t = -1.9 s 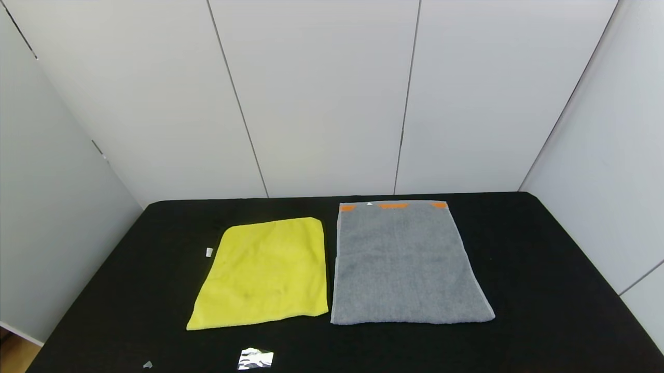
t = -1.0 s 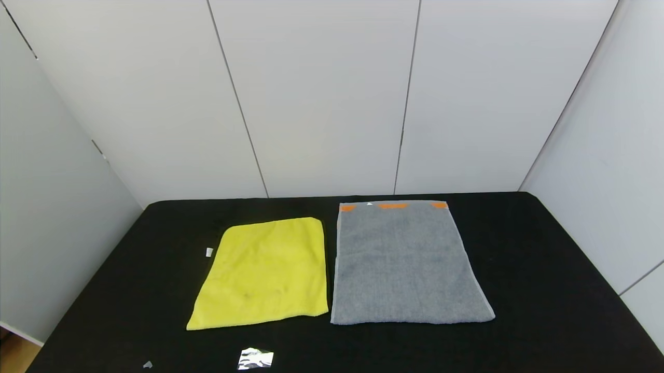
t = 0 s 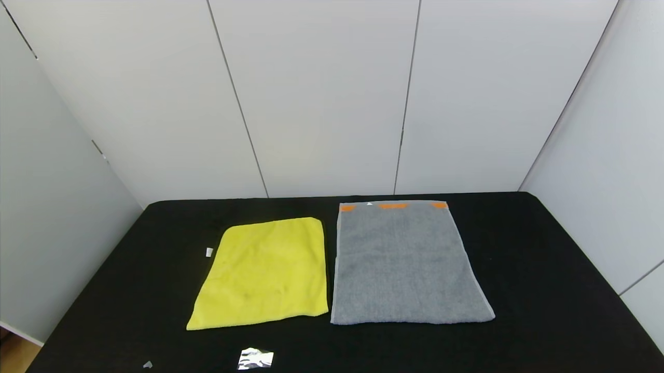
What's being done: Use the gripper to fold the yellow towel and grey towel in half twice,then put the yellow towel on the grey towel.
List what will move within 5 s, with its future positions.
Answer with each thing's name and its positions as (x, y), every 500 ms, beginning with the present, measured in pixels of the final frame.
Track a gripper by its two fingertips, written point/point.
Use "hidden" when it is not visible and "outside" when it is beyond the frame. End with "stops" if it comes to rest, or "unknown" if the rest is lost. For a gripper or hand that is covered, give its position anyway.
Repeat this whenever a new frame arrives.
robot's left gripper: outside (30, 325)/(101, 361) (145, 260)/(200, 294) (231, 251)/(276, 287) (281, 271)/(317, 314) (314, 289)/(344, 336) (330, 289)/(359, 331) (331, 291)/(358, 330) (330, 288)/(358, 325) (331, 288)/(359, 325) (336, 295)/(352, 316)
robot's right gripper: outside outside (618, 291)/outside (550, 277)/(597, 259) (515, 290)/(556, 272) (499, 304)/(538, 286) (491, 309)/(529, 292) stops

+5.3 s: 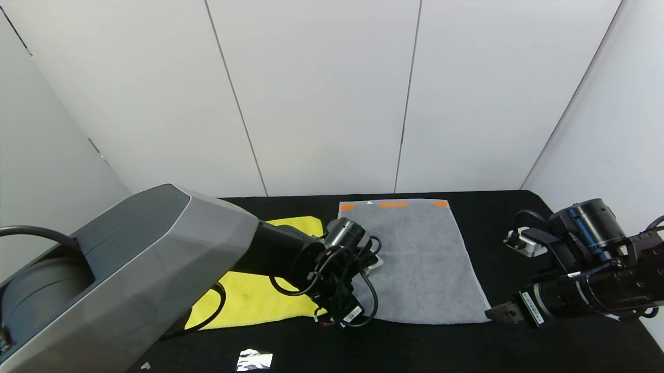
grey towel with orange stripes: (405, 266) (405, 266) (405, 266) (405, 266) (405, 265) (405, 264) (405, 263) (405, 261) (405, 260) (407, 268) (411, 284)
robot's left gripper: (341, 302)/(346, 308) (344, 304)/(345, 306) (345, 299)/(347, 301) (345, 298)/(347, 300) (345, 296)/(347, 298) (345, 296)/(347, 298) (345, 296)/(346, 298) (345, 295)/(347, 297) (344, 298)/(346, 300) (339, 312)/(340, 314) (331, 331)/(332, 335)
robot's right gripper: (490, 315)/(528, 298) (486, 316)/(523, 299) (480, 321)/(515, 302) (468, 321)/(502, 300) (463, 327)/(496, 305) (461, 329)/(493, 307) (469, 321)/(484, 311) (477, 315)/(479, 314) (479, 315)/(482, 313) (488, 325)/(490, 323) (508, 349)/(510, 347)

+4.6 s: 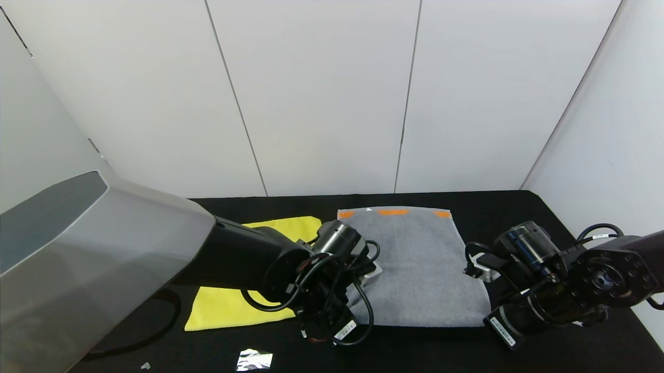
grey towel with orange stripes: (408, 270) (412, 287) (410, 281) (407, 272) (405, 264) (403, 259) stops
robot's left gripper: (337, 316)/(339, 319) (329, 335)/(331, 338) (332, 320)/(335, 323) (338, 284)/(341, 286) (341, 261)/(343, 263) (341, 246)/(344, 248) (340, 242)/(342, 243) (334, 238)/(351, 250) (329, 232)/(356, 250) (320, 232)/(352, 252) (316, 227)/(352, 247)
robot's right gripper: (492, 330)/(494, 328) (510, 353)/(512, 350) (505, 340)/(508, 338) (490, 298)/(493, 297) (478, 268)/(481, 268) (471, 256)/(473, 256) (462, 253)/(464, 252) (453, 257)/(468, 254) (447, 259)/(475, 253) (448, 256)/(482, 253) (447, 257)/(485, 259)

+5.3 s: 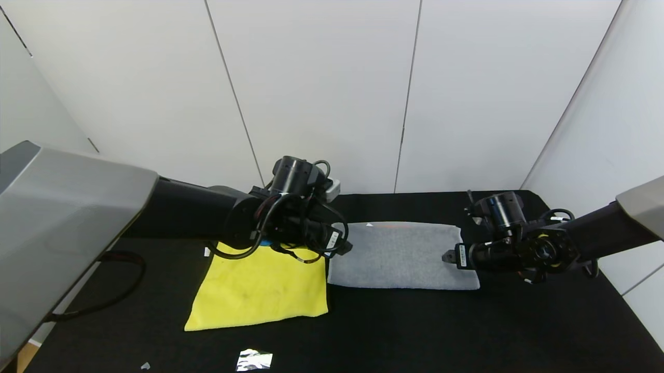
grey towel with orange stripes: (402, 257) (402, 257) (402, 257) (402, 257) (408, 258) (415, 260) (421, 261) (430, 260) (423, 260) (412, 260) (405, 261)
robot's left gripper: (309, 227)/(347, 245) (303, 224)/(342, 242) (302, 221)/(340, 240) (302, 221)/(341, 239) (303, 222)/(342, 240) (302, 220)/(341, 238) (302, 220)/(341, 238) (300, 217)/(339, 234) (298, 215)/(338, 233) stops
robot's right gripper: (446, 260)/(485, 263) (445, 265)/(484, 270) (440, 268)/(480, 273) (445, 270)/(471, 273) (456, 272)/(459, 272) (466, 275)/(469, 275) (482, 270)/(485, 270) (491, 261)/(495, 261) (475, 256)/(479, 256) (445, 257)/(449, 256) (416, 257)/(420, 256)

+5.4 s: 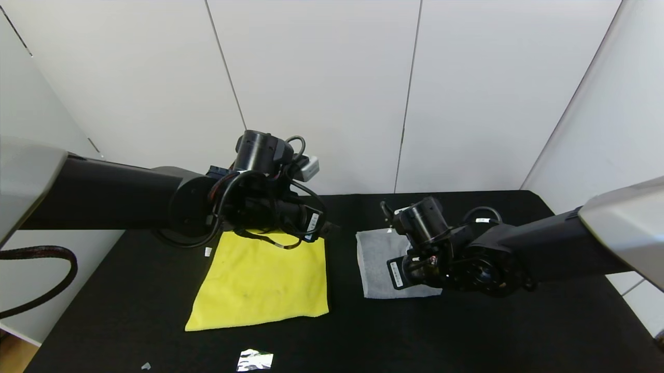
robot's left gripper: (295, 212)/(335, 229) (295, 211)/(335, 228) (295, 212)/(335, 229) (295, 212)/(334, 228) (294, 212)/(334, 229) (295, 212)/(334, 229) (294, 212)/(334, 229) (294, 212)/(334, 228) (285, 185)/(329, 202) (293, 206)/(333, 222) (286, 210)/(326, 226)
robot's right gripper: (404, 267)/(407, 266) (390, 276)/(401, 273) (376, 277)/(405, 269) (372, 269)/(410, 259) (388, 272)/(430, 262) (404, 274)/(447, 264) (408, 268)/(450, 260) (390, 255)/(430, 250) (378, 257)/(417, 251) (376, 257)/(416, 250) (376, 254)/(416, 246)

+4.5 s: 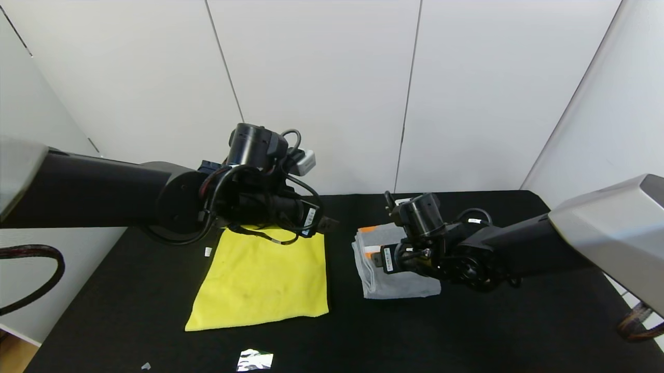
robot's left gripper: (293, 207)/(333, 223) (286, 210)/(325, 226) (263, 214)/(301, 232) (218, 225)/(257, 247) (184, 254)/(225, 276) (170, 281)/(210, 303) (168, 294)/(205, 317) (173, 300)/(208, 322) (178, 302)/(212, 325) (184, 297)/(217, 320) (186, 303)/(218, 327)
robot's right gripper: (376, 257)/(416, 250) (376, 254)/(416, 245) (369, 254)/(409, 241) (346, 267)/(386, 247) (319, 281)/(360, 257) (314, 301)/(353, 274) (303, 314)/(341, 283) (298, 323)/(335, 291) (297, 320)/(335, 290) stops

